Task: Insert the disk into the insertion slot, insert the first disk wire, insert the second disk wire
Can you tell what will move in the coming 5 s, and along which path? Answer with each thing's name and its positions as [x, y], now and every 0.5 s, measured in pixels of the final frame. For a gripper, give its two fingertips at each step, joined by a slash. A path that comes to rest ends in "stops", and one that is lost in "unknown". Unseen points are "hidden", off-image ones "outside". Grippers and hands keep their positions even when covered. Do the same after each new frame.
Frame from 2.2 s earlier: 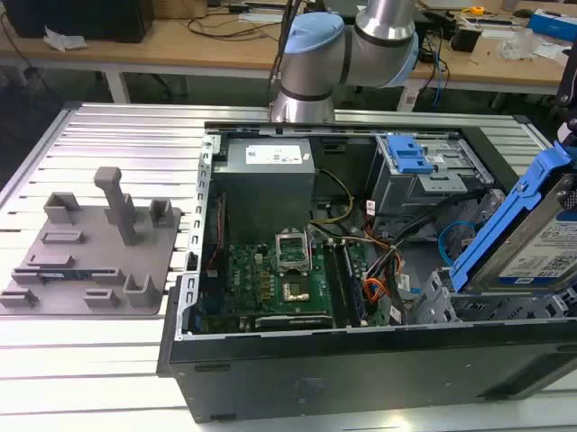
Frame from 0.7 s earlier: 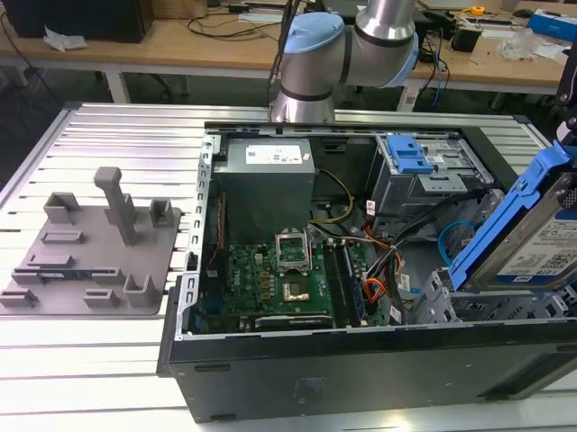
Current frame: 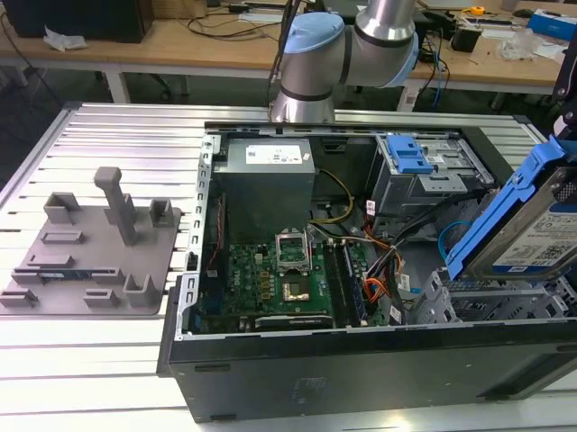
hard drive in blue caddy: [548, 216] [552, 217] [554, 217] [554, 217] [552, 214] [551, 212] [549, 210] [548, 207] [546, 204] [543, 208] [539, 211]
gripper: [548, 176]/[568, 204] [550, 176]/[571, 204] [552, 177]/[573, 205] [552, 177]/[573, 205] [552, 177]/[573, 205] [548, 172]/[569, 199] [546, 169]/[567, 195] [545, 167]/[566, 192] [541, 164]/[562, 188] [536, 163]/[555, 187] [531, 170]/[550, 194]

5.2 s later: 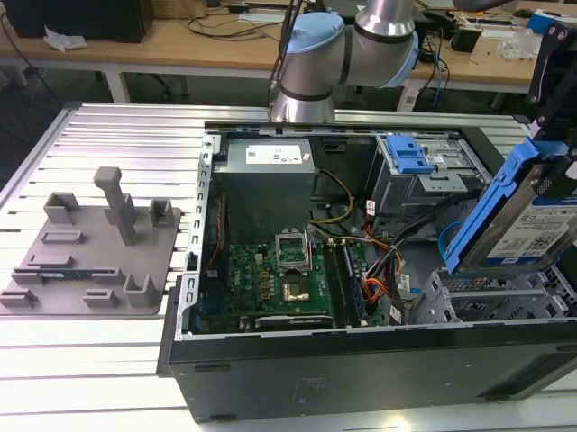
hard drive in blue caddy: [537, 212] [536, 214] [534, 216] [534, 219] [533, 223] [531, 227] [529, 230] [523, 237] [517, 246] [511, 253] [480, 299]
gripper: [529, 173]/[548, 196] [526, 176]/[545, 199] [527, 177]/[545, 200] [527, 180]/[546, 204] [527, 184]/[546, 208] [525, 188]/[543, 212] [523, 192]/[541, 216] [518, 200]/[535, 223] [511, 210]/[527, 234] [505, 220]/[521, 243] [499, 225]/[518, 253]

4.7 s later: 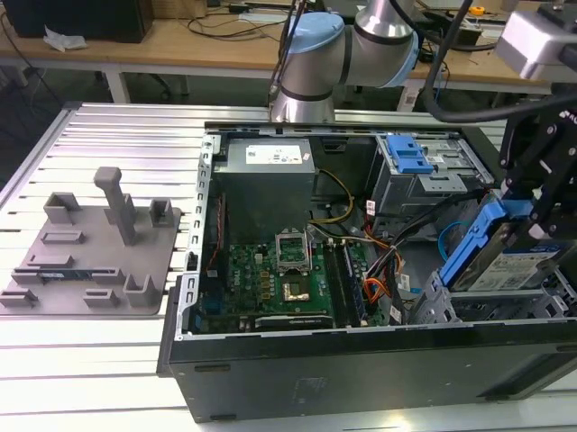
hard drive in blue caddy: [509, 256] [471, 313] stops
gripper: [503, 224]/[518, 248] [497, 219]/[522, 258] [496, 215]/[525, 261] [496, 215]/[525, 261] [496, 215]/[525, 261] [496, 215]/[525, 261] [495, 218]/[526, 262] [487, 216]/[518, 255] [504, 233]/[536, 264] [508, 246]/[532, 268] [496, 249]/[518, 270]

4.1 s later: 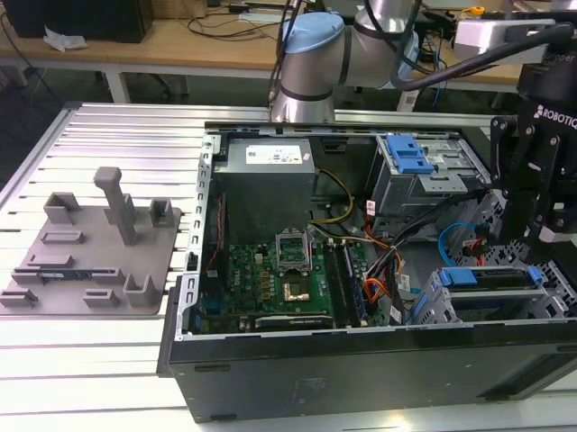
gripper: [508, 238]/[537, 265] [506, 247]/[530, 269] [494, 248]/[516, 269] [491, 240]/[513, 257] [486, 238]/[507, 253] [473, 219]/[492, 231] [465, 201]/[483, 211] [492, 198]/[511, 208] [501, 206]/[520, 216] [502, 214]/[520, 225] [500, 219]/[516, 230]

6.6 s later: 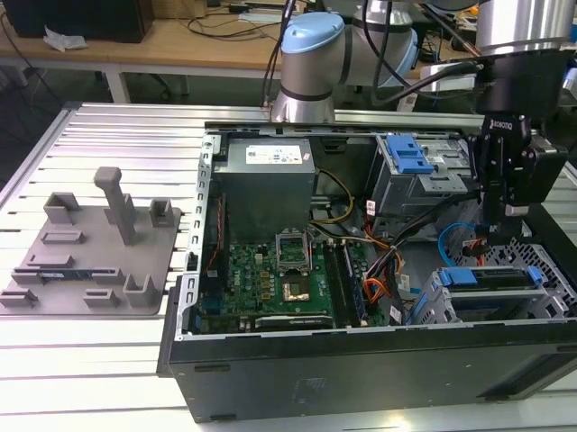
gripper: [496, 224]/[511, 235] [494, 226]/[509, 237] [495, 228]/[510, 239] [497, 230]/[508, 239] [498, 232]/[505, 238] [497, 232]/[505, 238] [497, 232]/[505, 238] [502, 234]/[505, 237] stops

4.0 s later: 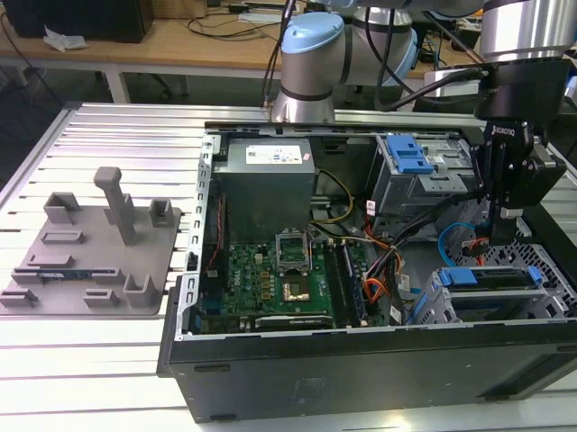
gripper: [502, 234]/[505, 237] [502, 234]/[505, 237] [504, 234]/[507, 236] [506, 237]/[509, 240] [505, 243]/[509, 246] [503, 244]/[507, 247] [495, 231]/[497, 234] [494, 232]/[497, 236] [501, 235]/[504, 239] [500, 228]/[502, 233] [501, 221]/[503, 225]

